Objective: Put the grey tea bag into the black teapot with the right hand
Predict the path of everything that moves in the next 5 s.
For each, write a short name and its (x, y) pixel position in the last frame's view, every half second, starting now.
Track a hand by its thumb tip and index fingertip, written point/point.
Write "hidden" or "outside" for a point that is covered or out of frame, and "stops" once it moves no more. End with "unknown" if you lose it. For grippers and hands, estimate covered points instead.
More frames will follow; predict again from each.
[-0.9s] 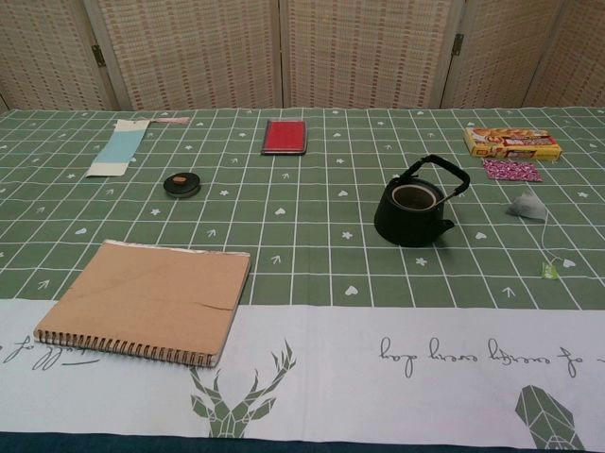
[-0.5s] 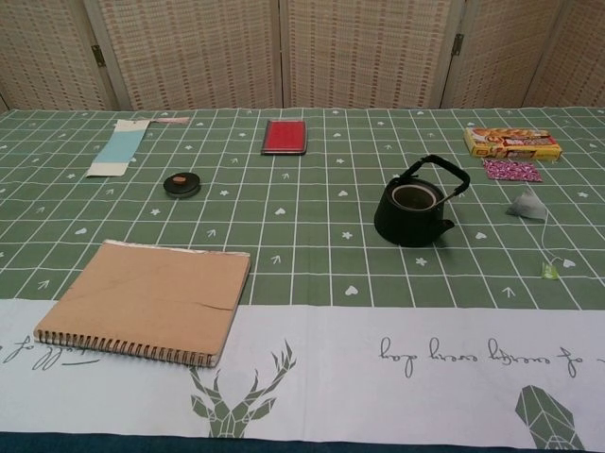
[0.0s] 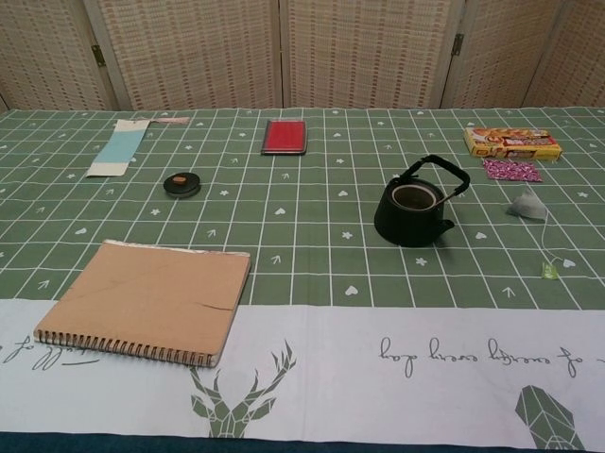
grey tea bag with string and green tag: (528, 207) (528, 207) (528, 207) (528, 207) (528, 207) (529, 207) (530, 207) (530, 217) (524, 256) (480, 198) (422, 206)
right robot hand: outside (595, 261)/(566, 240) (563, 269)/(541, 253) (556, 274)/(537, 260) (551, 277)/(538, 267) (553, 277)/(547, 270) (556, 276)/(558, 271) (562, 246)/(565, 240) (565, 157)/(570, 149) (524, 83)/(529, 74) (476, 66)/(481, 58)

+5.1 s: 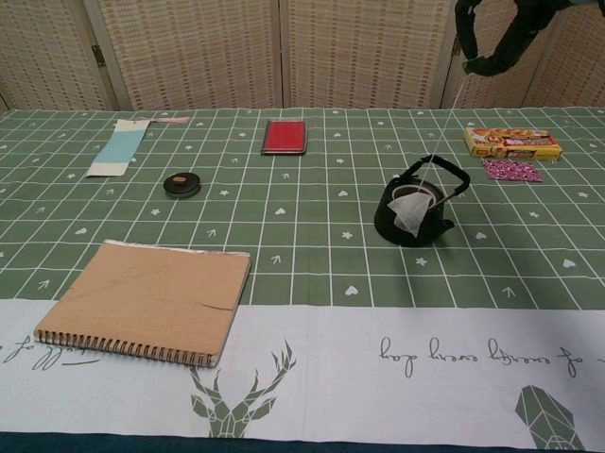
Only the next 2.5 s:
grey tea bag with string and green tag: (410, 211) (408, 193) (412, 201) stops
right robot hand: (467, 65)/(472, 58) (426, 71)/(430, 63) (428, 109)/(431, 101) (435, 168)/(437, 159) (459, 208)/(413, 157) outside

